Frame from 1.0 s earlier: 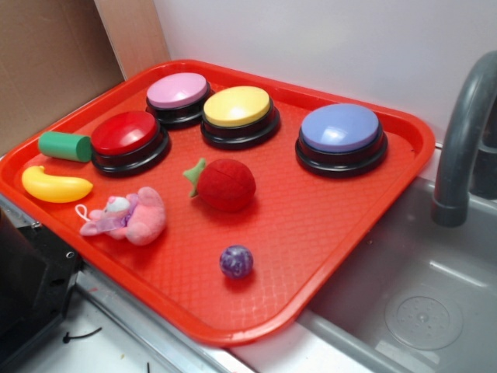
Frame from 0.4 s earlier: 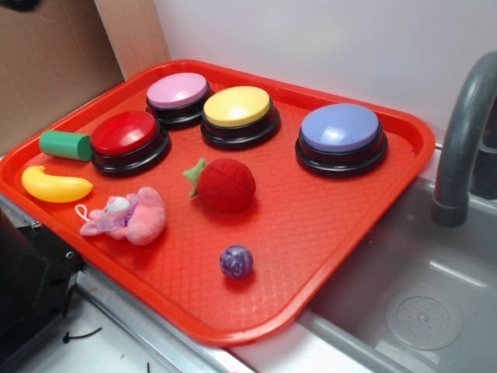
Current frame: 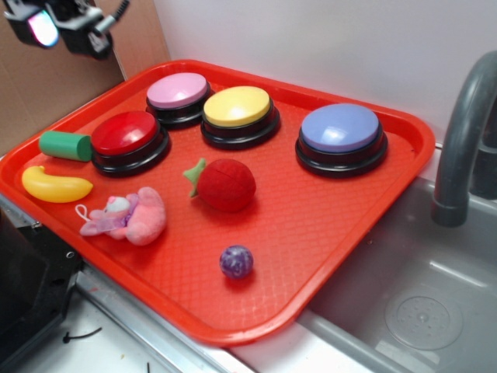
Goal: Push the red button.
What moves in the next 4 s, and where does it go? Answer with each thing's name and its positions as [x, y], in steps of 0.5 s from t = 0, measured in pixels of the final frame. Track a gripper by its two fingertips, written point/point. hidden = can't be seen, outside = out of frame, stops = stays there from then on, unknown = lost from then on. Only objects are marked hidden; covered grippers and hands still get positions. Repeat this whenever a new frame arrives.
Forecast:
robot's right gripper: [65, 50]/[109, 58] [105, 124]/[143, 139] [125, 126]/[162, 142] [133, 128]/[169, 144] [118, 127]/[155, 143] [109, 105]/[150, 122] [103, 85]/[145, 102] [102, 67]/[145, 82] [99, 54]/[142, 70]

